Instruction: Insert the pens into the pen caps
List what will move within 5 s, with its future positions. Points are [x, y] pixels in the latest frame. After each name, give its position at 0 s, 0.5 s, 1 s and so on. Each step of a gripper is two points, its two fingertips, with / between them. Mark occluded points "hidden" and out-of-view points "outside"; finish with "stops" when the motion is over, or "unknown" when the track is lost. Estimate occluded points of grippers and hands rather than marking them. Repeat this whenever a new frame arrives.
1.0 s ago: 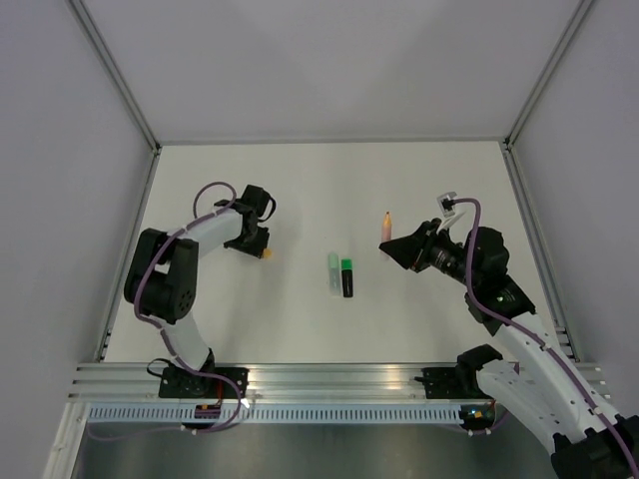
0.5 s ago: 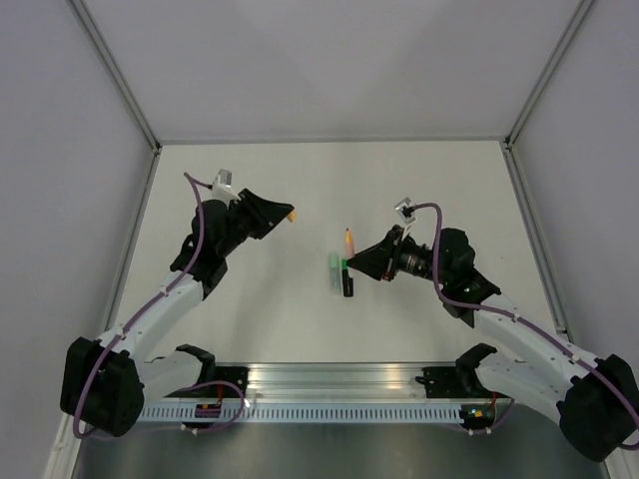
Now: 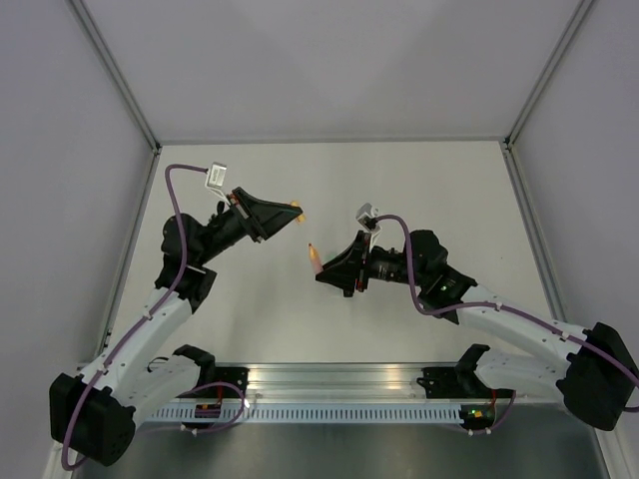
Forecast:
orange pen cap: [298, 212] [305, 225] [305, 228] [307, 236] [309, 244] [311, 242] [312, 232] [312, 224] stops
pink-orange highlighter pen: [316, 264] [313, 259] [313, 262] [314, 263] [314, 264] [315, 260] [316, 252] [316, 244] stops
robot's left gripper: [299, 206]/[300, 207] [307, 220]/[308, 223] [308, 223]/[309, 227] [308, 226]/[308, 230] [313, 237]/[312, 242] [317, 245]/[314, 255] [319, 248]/[316, 263] [307, 237]/[310, 246] [313, 234]/[318, 239] [313, 233]/[316, 235] [315, 234]/[316, 235]
robot's right gripper: [317, 275]/[319, 270] [313, 269]/[315, 263] [313, 273]/[315, 267] [315, 274]/[316, 268] [315, 274]/[316, 268] [315, 277]/[316, 271] [315, 264]/[316, 258] [317, 252]/[320, 246] [314, 250]/[317, 245] stops

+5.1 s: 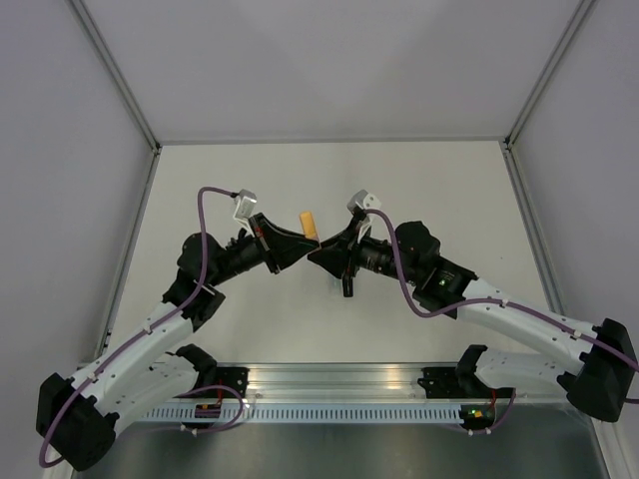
orange pen cap: [308, 224] [307, 241] [307, 247] [312, 247] [316, 247] [315, 249] [308, 247] [311, 229] [322, 208] [361, 245] hidden
pink-orange highlighter pen: [313, 243] [313, 260] [313, 266] [317, 266] [320, 266] [318, 267] [316, 265] [319, 247] [330, 228] [364, 262] [374, 273]
robot's left gripper: [317, 240]/[318, 241] [317, 255]/[317, 256] [316, 261]/[315, 263] [313, 256]/[312, 276] [310, 233]/[314, 250] [321, 243]/[321, 244] [314, 242]/[314, 244] [311, 228]/[311, 230] [317, 213]/[326, 230] [282, 230]/[307, 232] [272, 243]/[299, 241]
robot's right gripper: [310, 254]/[315, 246] [305, 268]/[307, 263] [302, 277]/[303, 273] [307, 276]/[308, 271] [310, 276]/[311, 271] [309, 278]/[310, 274] [308, 274]/[309, 270] [309, 252]/[310, 248] [316, 223]/[318, 220] [355, 252]/[359, 252] [372, 271]/[376, 271]

